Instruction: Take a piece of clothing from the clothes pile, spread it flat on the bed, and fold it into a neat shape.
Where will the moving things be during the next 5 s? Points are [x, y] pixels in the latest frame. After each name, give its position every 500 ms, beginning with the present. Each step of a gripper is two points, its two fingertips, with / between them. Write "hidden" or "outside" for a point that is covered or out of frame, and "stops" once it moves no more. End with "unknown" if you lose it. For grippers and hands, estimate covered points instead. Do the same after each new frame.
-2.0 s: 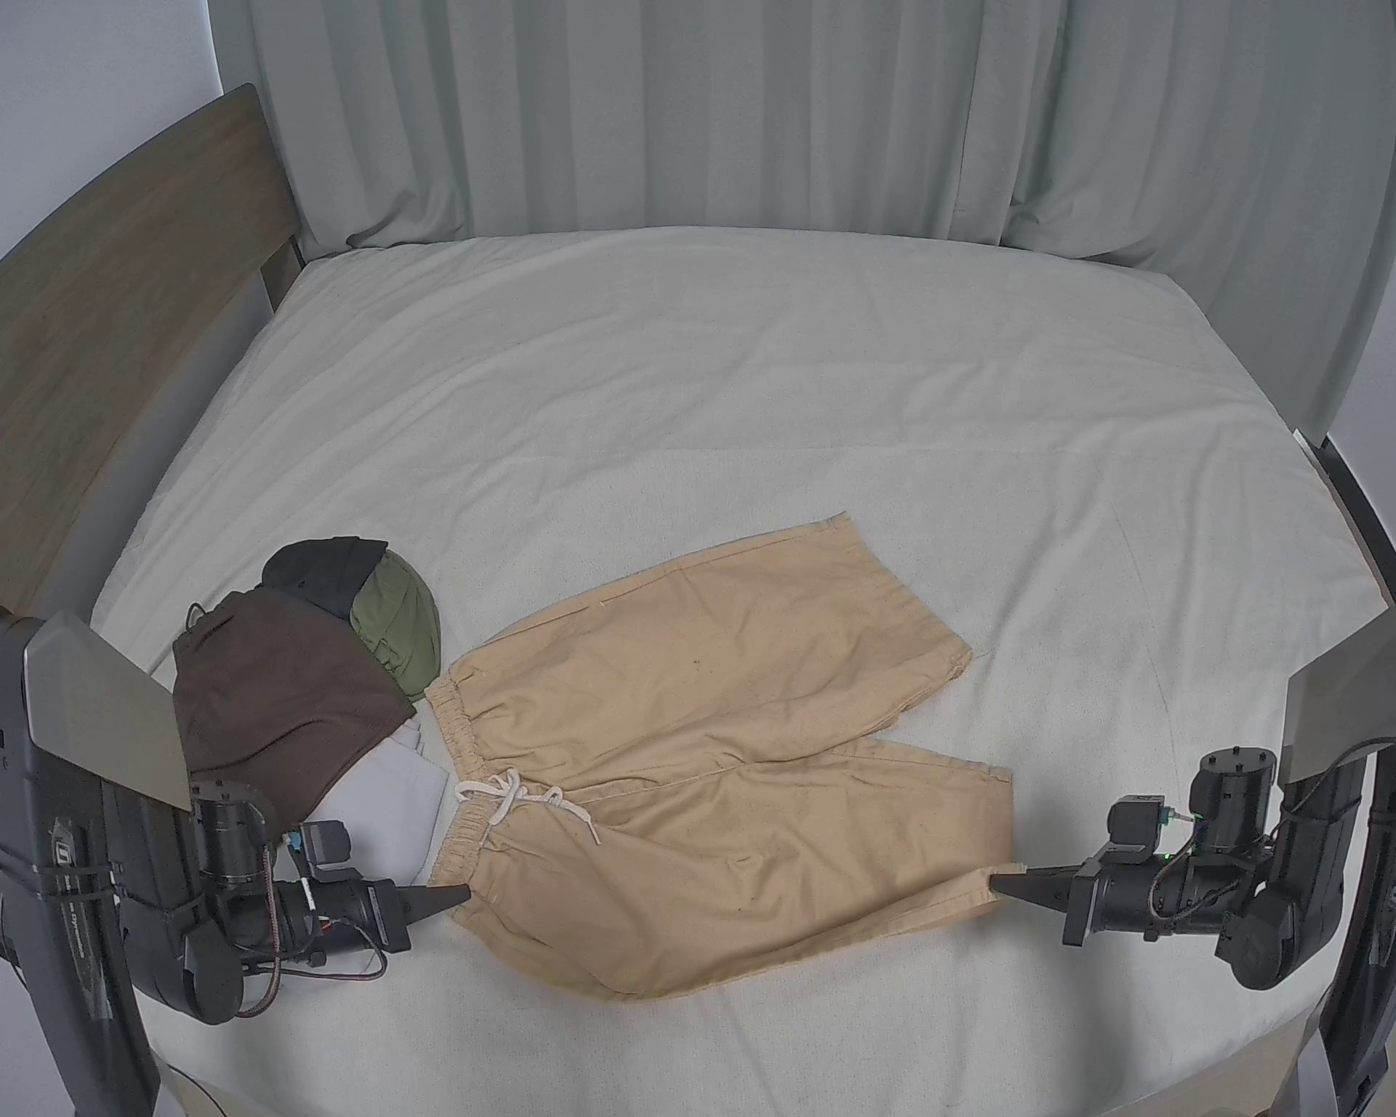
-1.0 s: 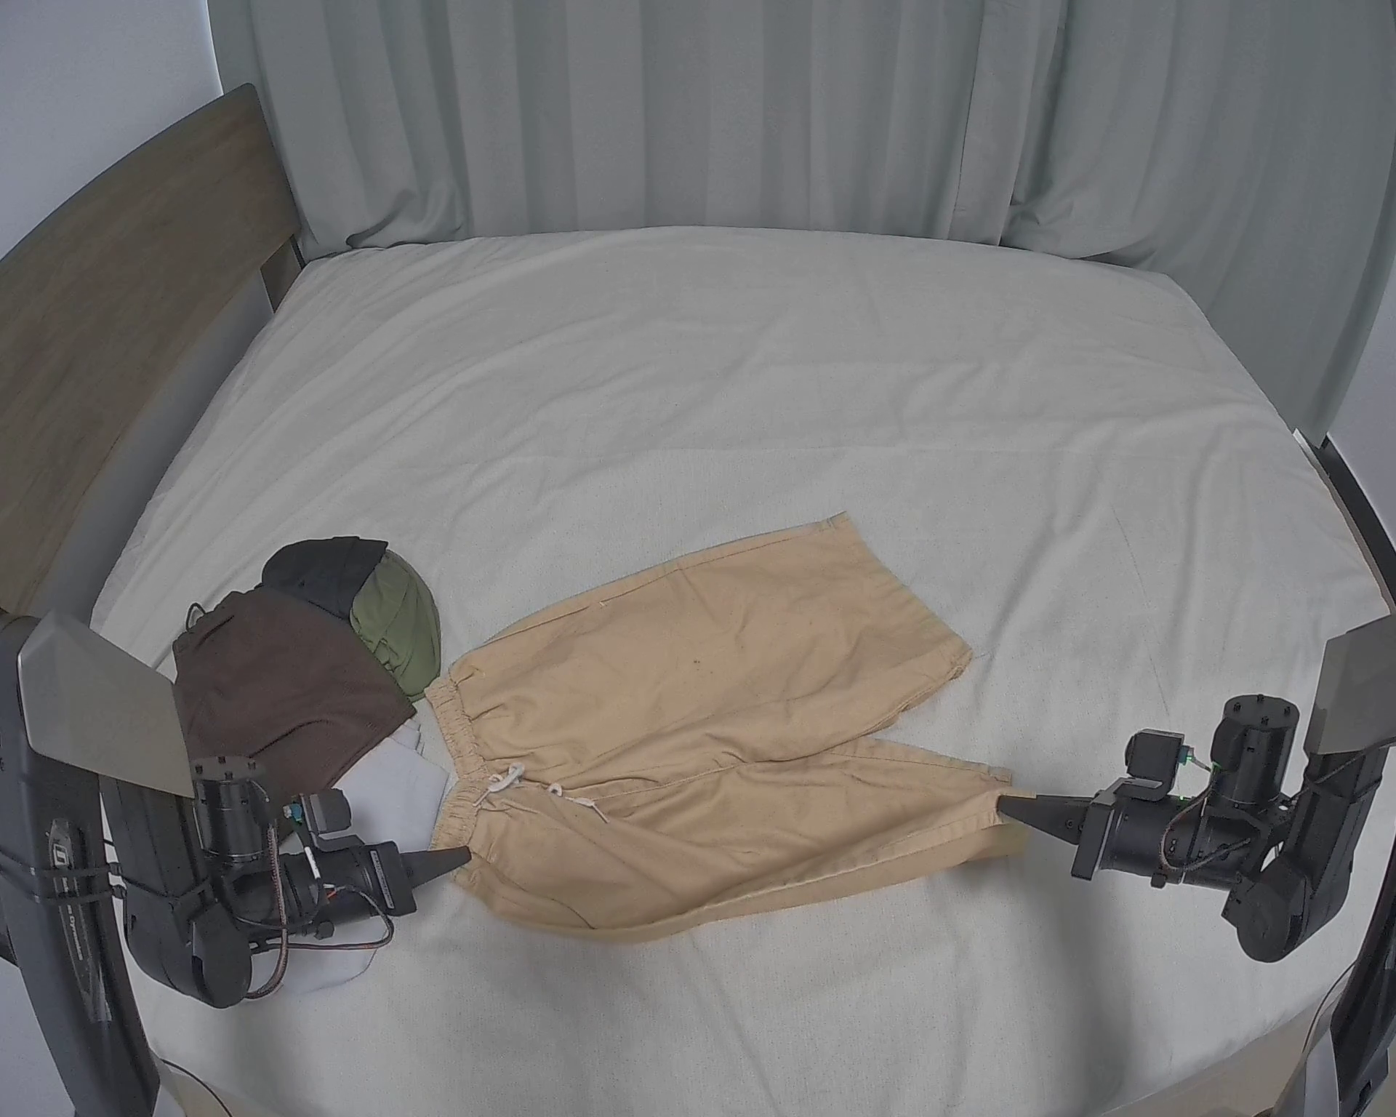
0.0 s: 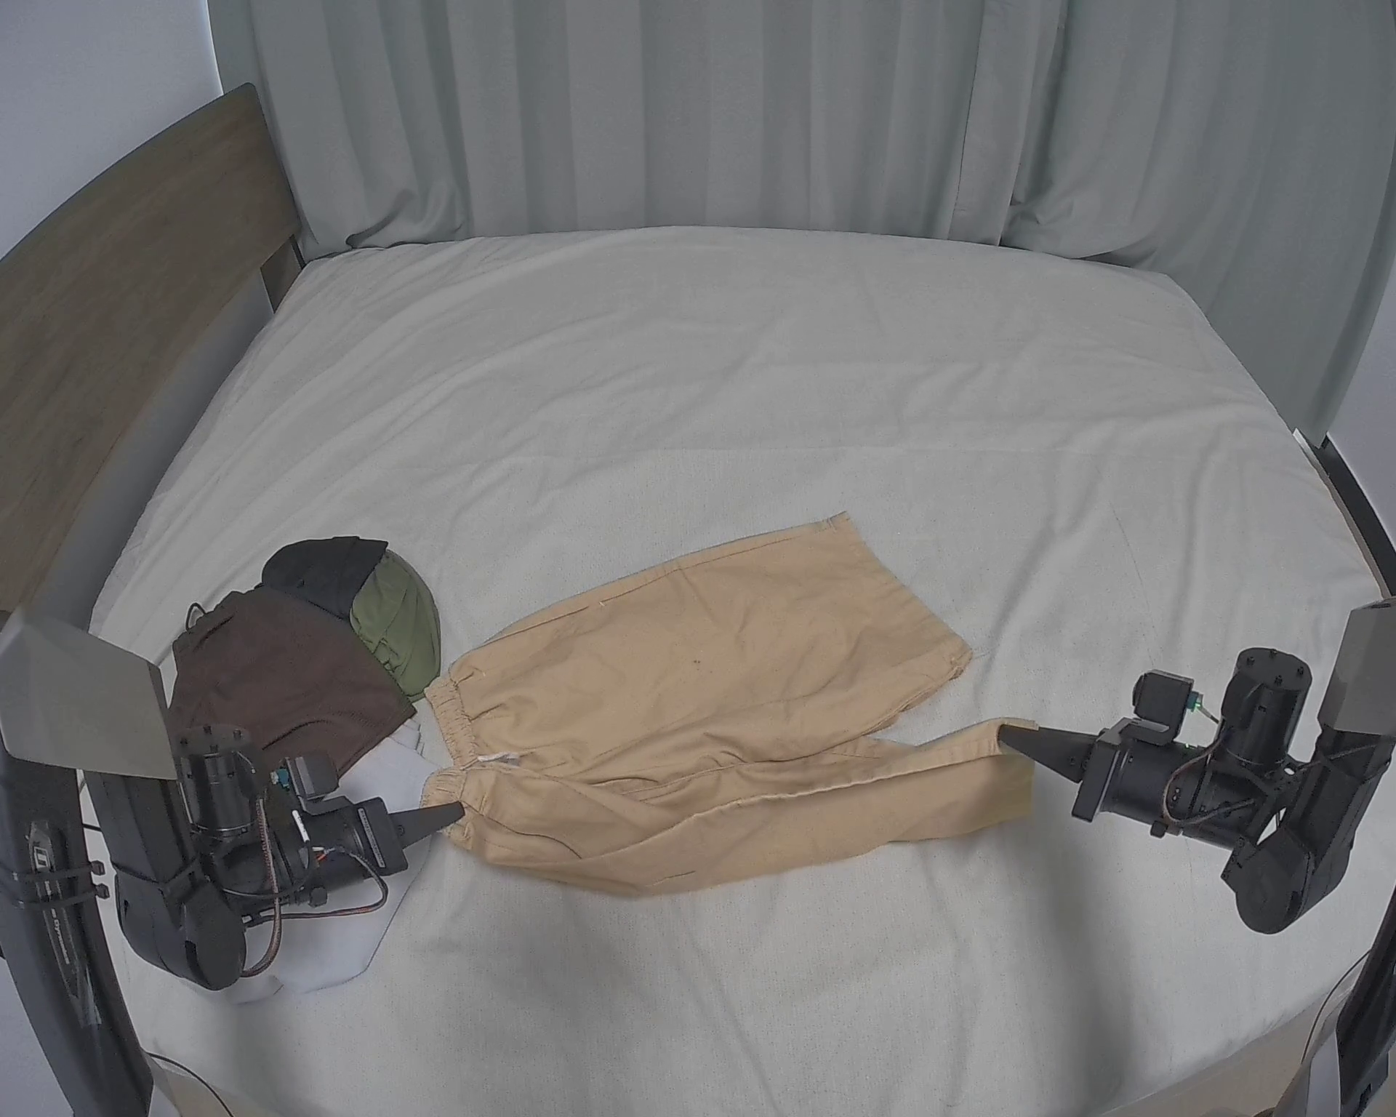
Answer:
tan drawstring shorts: [718, 713] [720, 702] [725, 694] [727, 686] [720, 678] [719, 675] stops
robot's left gripper: [456, 813]/[460, 811] [455, 808]/[459, 807] [452, 804]/[456, 802] [448, 796]/[452, 795] [440, 776]/[444, 774] [438, 758]/[443, 756] [443, 746]/[447, 743] [452, 730]/[456, 727] [447, 717]/[451, 714] [441, 708]/[445, 705] [439, 708]/[443, 705]
robot's right gripper: [1004, 727]/[1006, 726] [995, 663]/[997, 662] [990, 594]/[993, 593] [979, 550]/[981, 549] [966, 512]/[968, 511] [956, 503]/[958, 503] [941, 489]/[943, 488] [930, 487]/[932, 487] [919, 485]/[921, 484] [912, 486]/[915, 486] [905, 484]/[907, 484]

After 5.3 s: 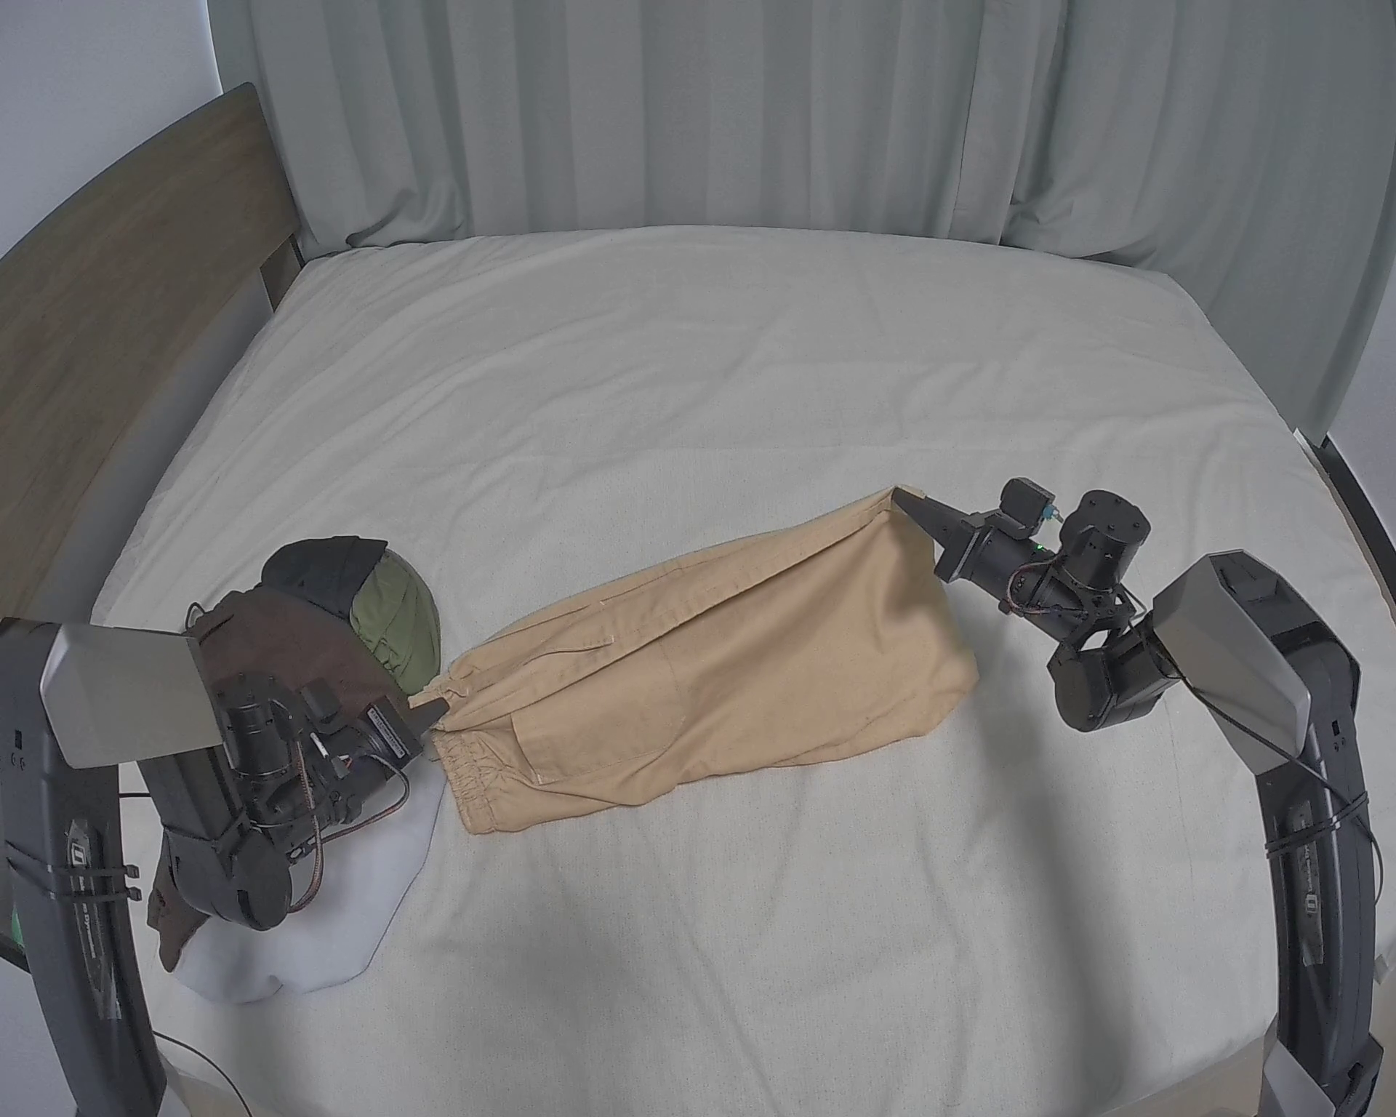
robot's left gripper: [439, 710]/[443, 707] [397, 702]/[443, 657] [386, 664]/[427, 612] [389, 615]/[430, 561] [378, 551]/[414, 495] [391, 561]/[446, 536] [400, 603]/[483, 635] [406, 637]/[492, 681] [409, 643]/[494, 687] [417, 656]/[501, 703] [417, 655]/[500, 701]
robot's right gripper: [901, 491]/[903, 490] [867, 524]/[915, 513] [836, 578]/[887, 559] [813, 657]/[865, 633] [820, 720]/[873, 697] [822, 769]/[878, 747] [829, 784]/[886, 765] [806, 741]/[863, 740] [778, 717]/[834, 727] [767, 713]/[821, 726] [765, 712]/[819, 725]

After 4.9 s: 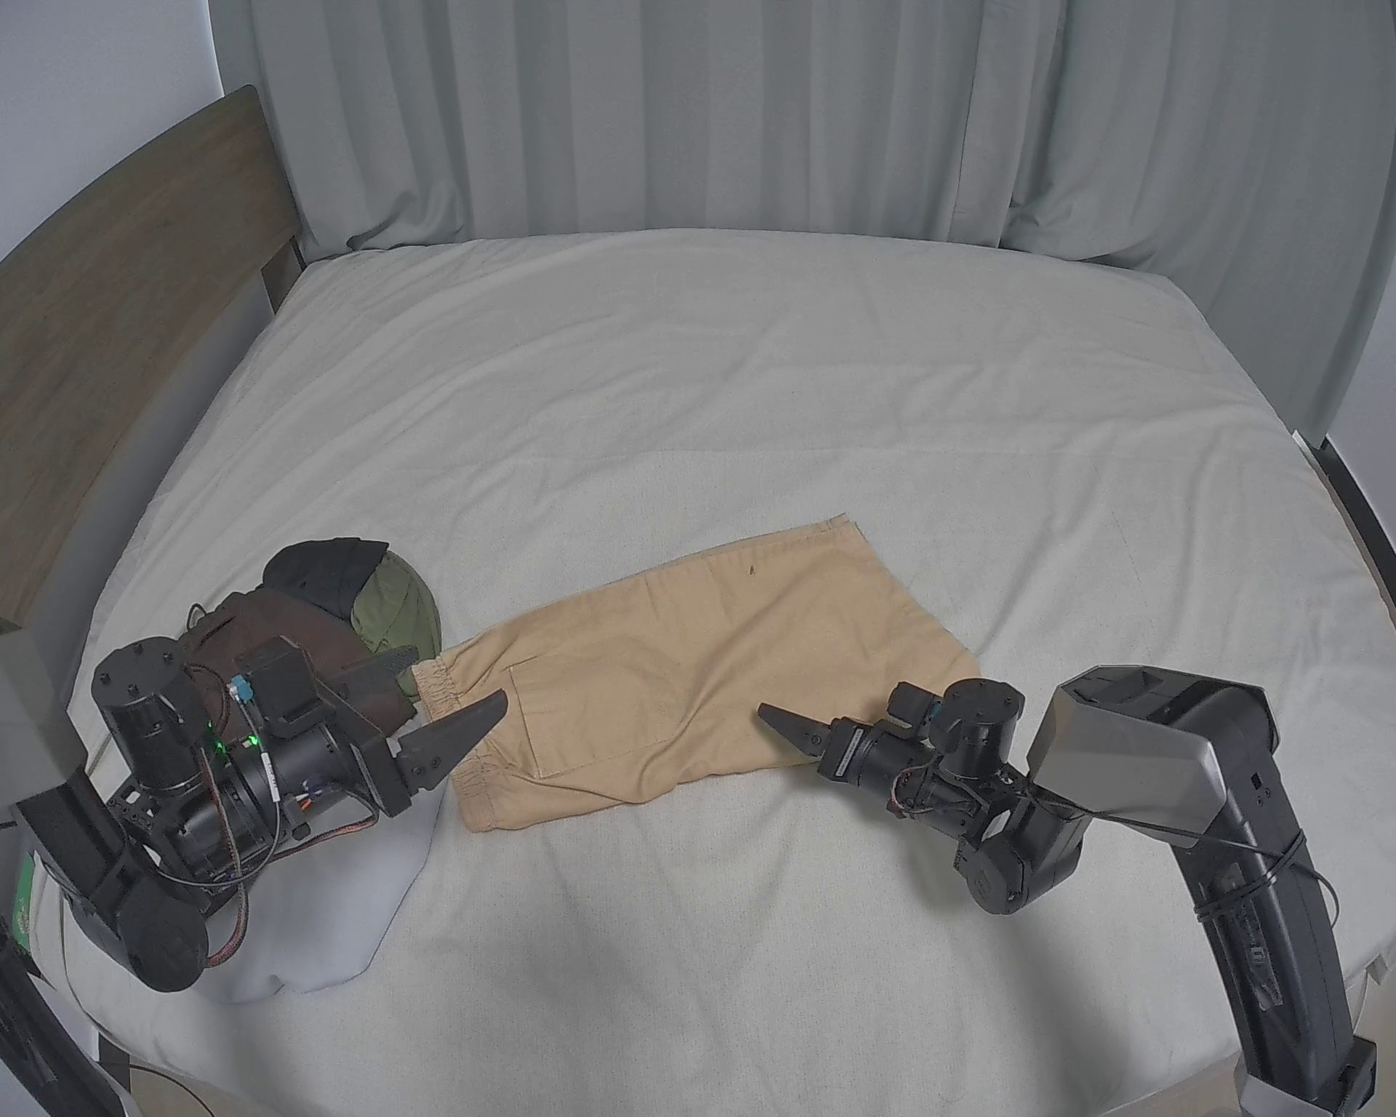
tan drawstring shorts: [700, 674] [700, 674] [705, 678] [722, 695] [740, 711] [758, 730] [773, 760] [788, 790] [800, 814] stops
robot's right gripper: [764, 712]/[819, 725] [783, 716]/[813, 725] [796, 724]/[800, 725] [808, 736]/[812, 738] [831, 750]/[835, 752] [865, 792]/[870, 793] [895, 865]/[900, 866] [907, 901]/[912, 902] [868, 936]/[941, 943] [834, 995]/[913, 983] [814, 924]/[888, 910]

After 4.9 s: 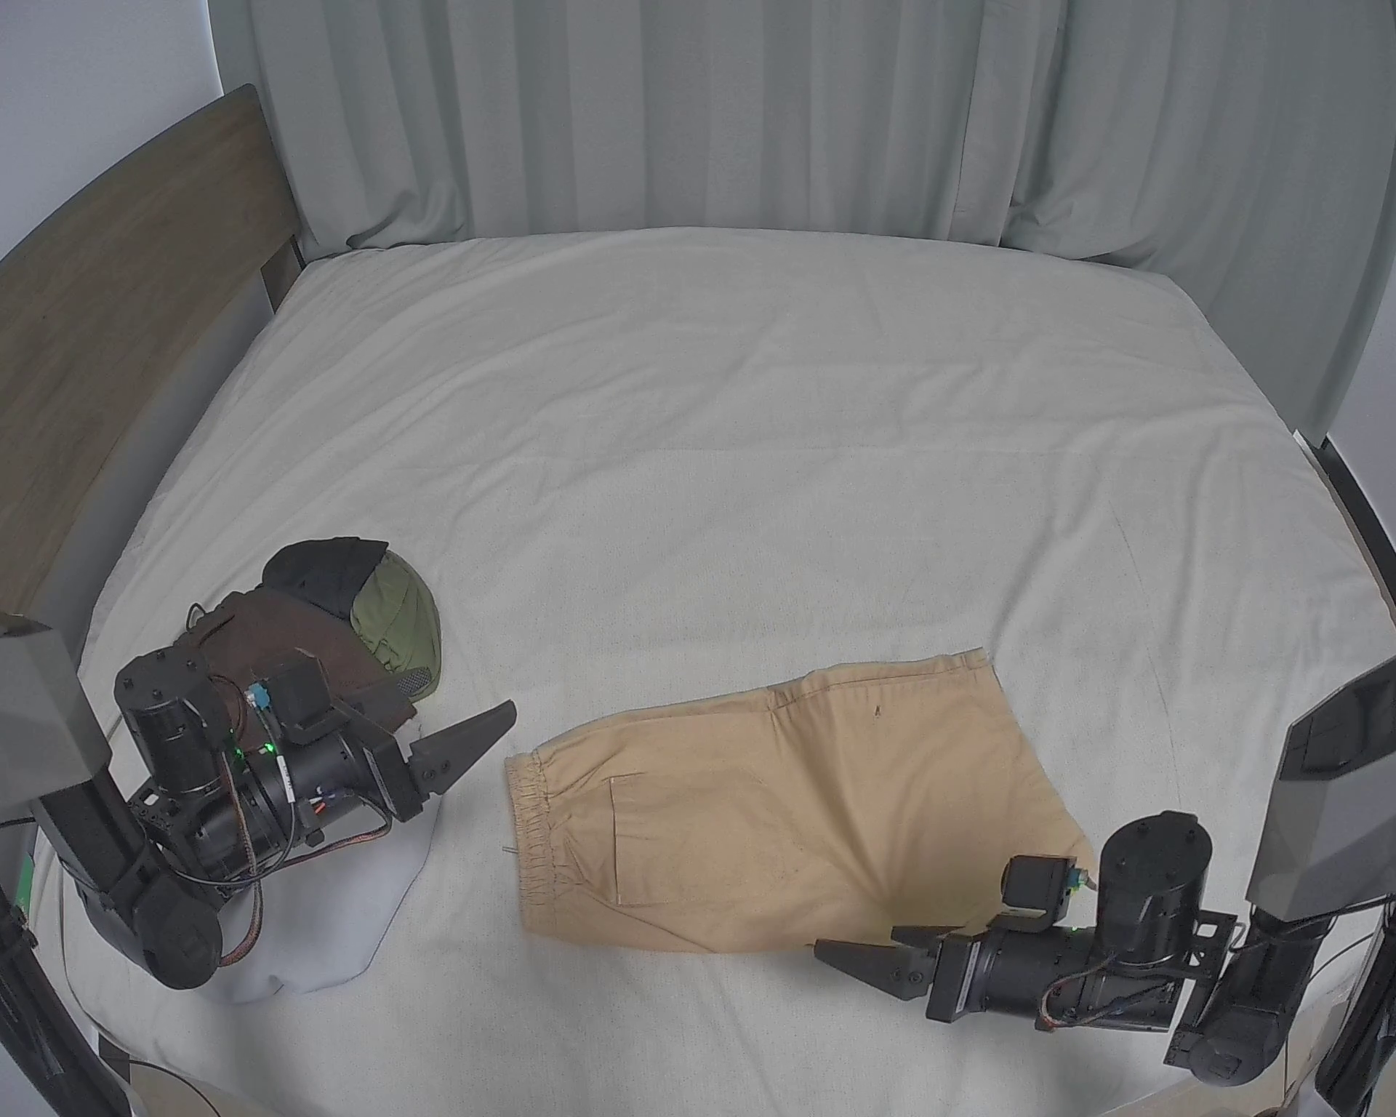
robot's left gripper: [430, 677]/[510, 712] [433, 686]/[513, 724] [449, 702]/[528, 742] [467, 722]/[543, 766] [489, 759]/[556, 798] [507, 819]/[573, 850] [520, 862]/[584, 876] [514, 877]/[575, 883] [530, 858]/[591, 847] [546, 855]/[611, 846] [563, 848]/[587, 844]
robot's right gripper: [819, 944]/[894, 928] [800, 807]/[872, 797] [843, 743]/[907, 742] [870, 715]/[932, 711] [878, 707]/[940, 704] [871, 716]/[934, 713] [868, 722]/[932, 719] stops

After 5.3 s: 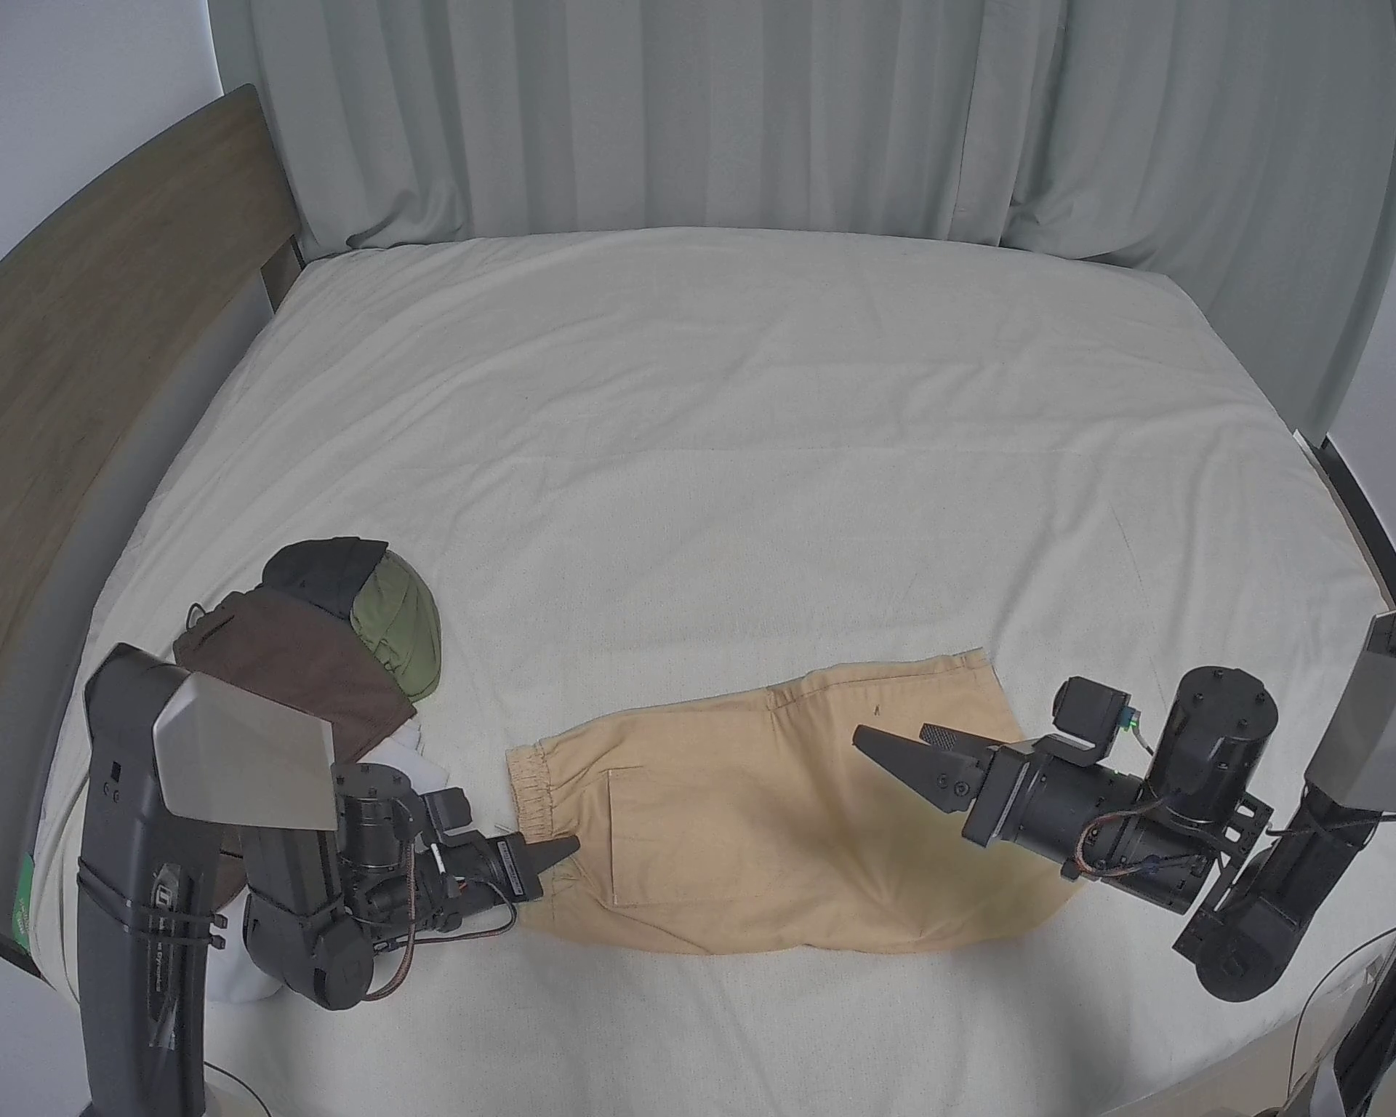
tan drawstring shorts: [800, 814] [794, 812] [785, 816] [760, 830] [746, 837] [744, 836] [733, 837] [729, 836] [736, 832] [753, 829] [777, 829]
robot's left gripper: [568, 845]/[577, 843] [554, 842]/[563, 840] [539, 851]/[547, 850] [505, 862]/[511, 863] [490, 860]/[496, 861] [492, 852]/[498, 853] [480, 840]/[486, 841] [477, 832]/[483, 833] [502, 797]/[508, 797] [552, 787]/[559, 788] [611, 790]/[618, 792]

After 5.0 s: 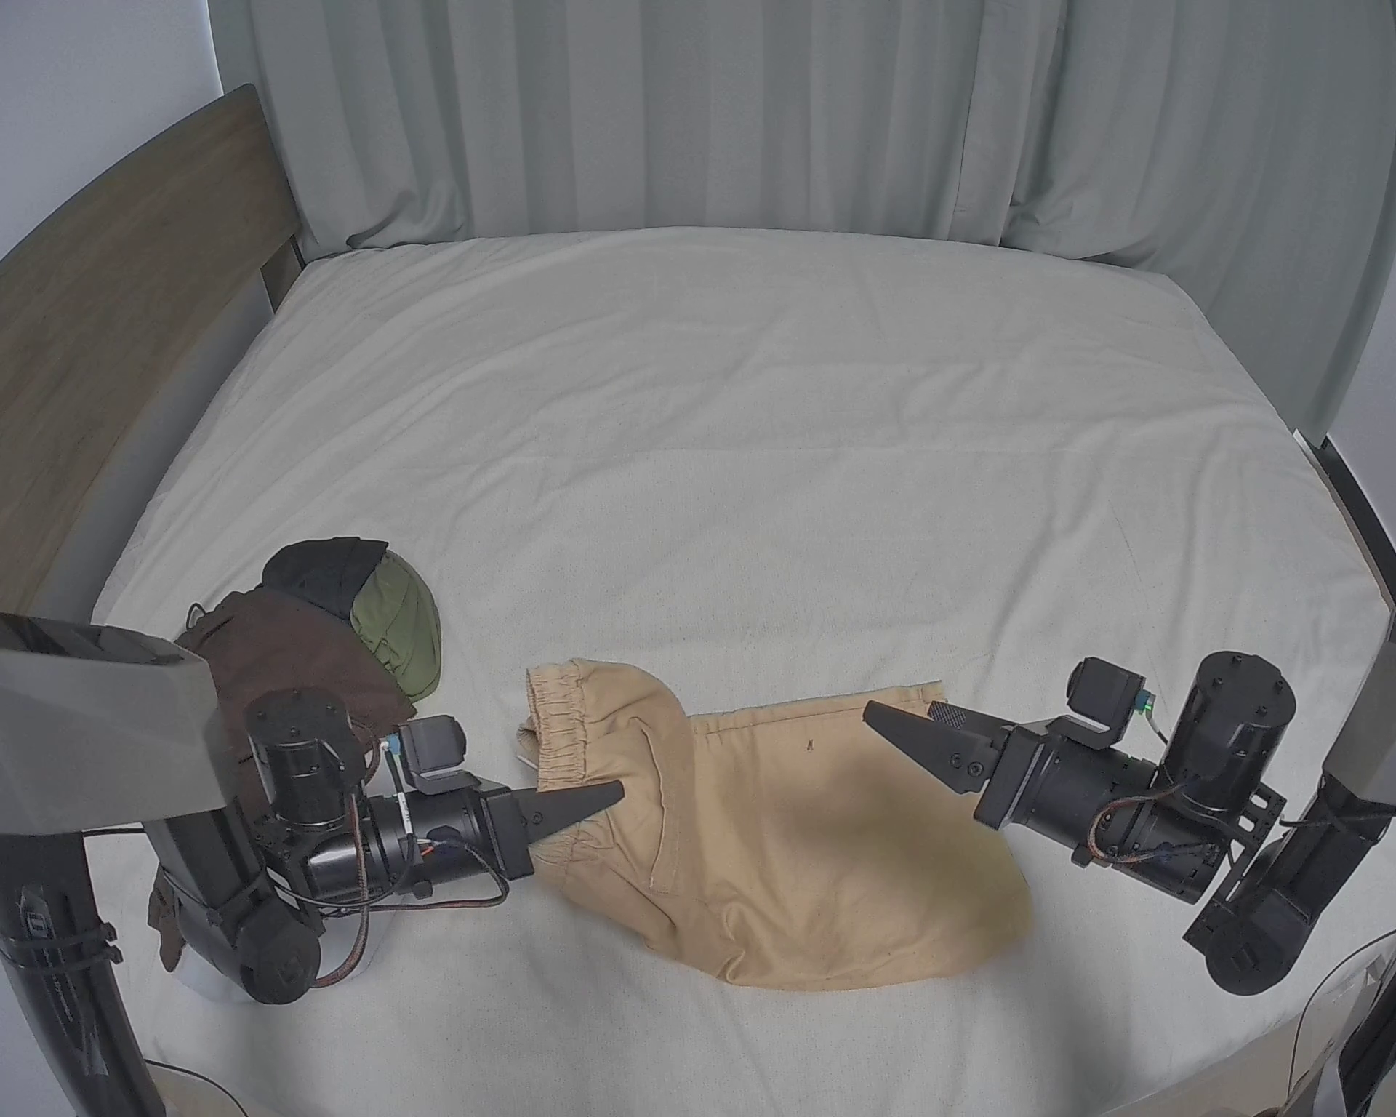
tan drawstring shorts: [777, 829] [796, 829] [814, 831] [831, 831] [849, 832] [853, 836] stops
robot's left gripper: [611, 790]/[618, 792] [659, 789]/[667, 788] [699, 804]/[707, 804] [746, 796]/[754, 794] [808, 788]/[815, 785] [836, 806]/[844, 803] [831, 831]/[854, 827] [796, 829]/[866, 824] [688, 750]/[763, 759] [529, 668]/[607, 732] [476, 676]/[549, 762]
robot's right gripper: [872, 706]/[934, 704] [884, 677]/[945, 678] [902, 658]/[960, 663] [920, 635]/[975, 643] [934, 608]/[986, 620] [941, 587]/[992, 602] [941, 587]/[992, 602] [932, 620]/[985, 632] [903, 728]/[964, 735] [894, 805]/[958, 808] [900, 888]/[970, 878]

